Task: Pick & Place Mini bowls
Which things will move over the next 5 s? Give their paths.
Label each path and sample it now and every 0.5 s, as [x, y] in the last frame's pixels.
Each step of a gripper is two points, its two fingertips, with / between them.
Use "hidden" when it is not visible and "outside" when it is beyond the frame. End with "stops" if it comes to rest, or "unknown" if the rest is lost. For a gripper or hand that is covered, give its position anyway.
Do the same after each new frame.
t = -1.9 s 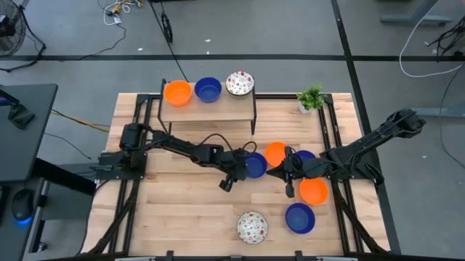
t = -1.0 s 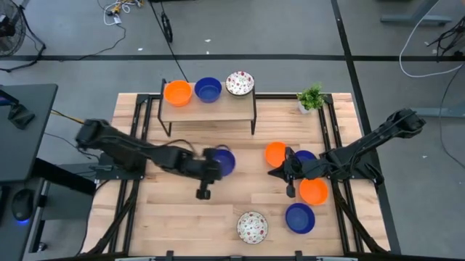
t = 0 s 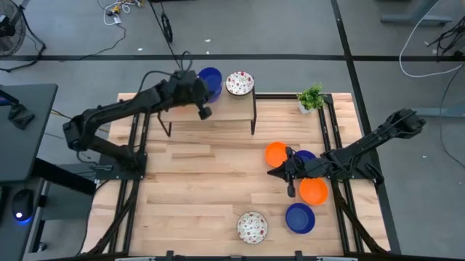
blue bowl: [209, 80] [207, 83] [205, 86] [205, 89] stops
robot's left gripper: [215, 93]/[215, 93] [212, 92]/[212, 93] [209, 95]/[209, 96] [209, 96]/[209, 97] [208, 94]/[210, 99] [200, 124]/[200, 125] [201, 157]/[201, 158] [201, 165]/[201, 166] [201, 167]/[201, 167] [202, 168]/[202, 169] [210, 165]/[210, 167]
robot's right gripper: [267, 173]/[267, 173] [267, 173]/[267, 173] [267, 173]/[267, 173] [267, 173]/[267, 173] [267, 173]/[267, 173] [270, 170]/[270, 170] [293, 171]/[294, 167] [298, 193]/[304, 189] [299, 194]/[303, 192] [298, 197]/[298, 196] [268, 182]/[268, 182]

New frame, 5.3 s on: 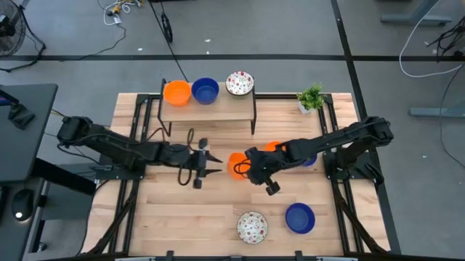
orange bowl: [240, 166] [235, 170] [231, 173] [227, 173] [222, 155] [208, 122] [181, 83] [172, 74] [176, 85] [178, 92] [177, 91]
robot's left gripper: [222, 162]/[221, 170] [228, 165]/[224, 175] [225, 172]/[223, 177] [220, 182]/[219, 183] [219, 171]/[219, 171] [209, 136]/[209, 136] [185, 96]/[185, 96] [181, 81]/[181, 81] [184, 86]/[184, 86] [187, 95]/[187, 95] [186, 98]/[186, 98]
robot's right gripper: [249, 178]/[249, 178] [245, 179]/[245, 179] [244, 179]/[243, 178] [238, 178]/[234, 175] [240, 187]/[235, 179] [244, 175]/[245, 171] [248, 170]/[248, 170] stops

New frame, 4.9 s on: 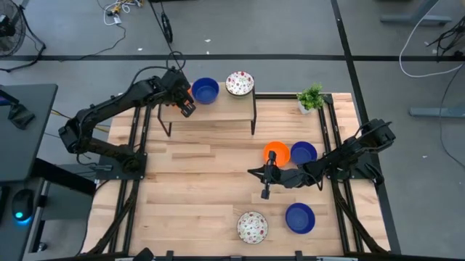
blue bowl: [300, 218] [300, 218] [300, 218] [300, 218] [300, 218] [299, 218] [285, 203] [255, 170] [239, 153] [234, 151] [230, 152]
robot's left gripper: [186, 98]/[186, 98] [184, 97]/[187, 100] [183, 97]/[187, 103] [205, 146]/[206, 150] [213, 168]/[213, 170] [215, 168]/[215, 171] [221, 172]/[221, 175] [233, 166]/[231, 175] [233, 152]/[230, 161] [229, 154]/[226, 160] [224, 164]/[224, 164]
robot's right gripper: [247, 171]/[248, 171] [247, 171]/[248, 171] [248, 172]/[248, 171] [258, 179]/[258, 177] [287, 222]/[285, 212] [304, 237]/[302, 228] [292, 222]/[292, 221] [256, 182]/[256, 181] [244, 163]/[244, 163] [241, 163]/[240, 162] [236, 163]/[234, 159]

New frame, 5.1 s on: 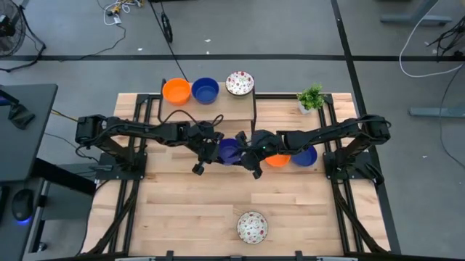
blue bowl: [230, 152] [225, 140] [217, 115] [209, 91] [206, 84] stops
robot's left gripper: [224, 164]/[224, 164] [221, 154]/[221, 154] [214, 102]/[214, 102] [208, 90]/[209, 91] [210, 93]/[210, 93] [210, 96]/[210, 97] [209, 96]/[211, 100] [213, 114]/[213, 120] [229, 176]/[229, 178] [224, 181]/[224, 182] [222, 180]/[223, 181]
robot's right gripper: [232, 163]/[229, 157] [241, 176]/[238, 168] [246, 178]/[245, 173] [246, 174]/[246, 171] [246, 174]/[246, 171] [246, 174]/[246, 171] [246, 174]/[246, 171] [246, 174]/[246, 171] [248, 202]/[246, 195] [260, 242]/[255, 233] [260, 243]/[257, 236]

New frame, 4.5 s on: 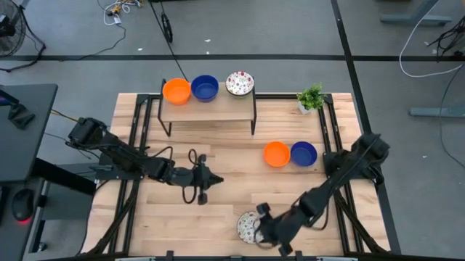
white floral bowl: [252, 228] [251, 224] [250, 221] [239, 184] [236, 120] [238, 85] [239, 77] [239, 80] stops
robot's right gripper: [260, 242]/[255, 233] [260, 243]/[257, 236] [257, 236]/[257, 235] [243, 204]/[243, 204] [237, 132]/[237, 132] [239, 97]/[239, 97] [238, 89]/[238, 89] [239, 90]/[239, 90] [239, 92]/[239, 92] [238, 92]/[238, 90] [236, 92]/[236, 87]

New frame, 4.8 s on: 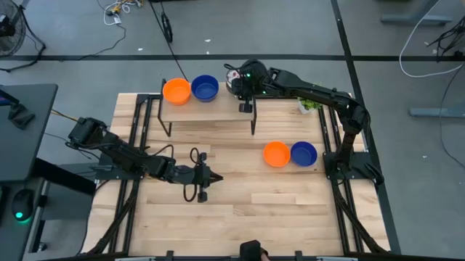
orange bowl: [277, 154] [277, 154] [277, 154] [276, 153] [276, 152] [253, 164] [235, 171] [229, 171] [226, 170] [221, 169] [200, 137]
robot's left gripper: [223, 178]/[223, 179] [222, 180]/[222, 181] [222, 180]/[222, 181] [222, 179]/[222, 180] [222, 179]/[222, 180] [225, 179]/[225, 182] [227, 175]/[224, 186] [223, 173]/[221, 180] [220, 183]/[220, 184] [218, 183]/[218, 183] [202, 160]/[202, 160]
robot's right gripper: [234, 93]/[235, 88] [246, 113]/[246, 110] [276, 164]/[276, 163] [275, 167]/[275, 161] [274, 166]/[274, 163] [257, 175]/[257, 175] [240, 186]/[240, 186] [236, 182]/[236, 182] [232, 183]/[231, 181] [232, 200]/[230, 195] [251, 222]/[249, 218]

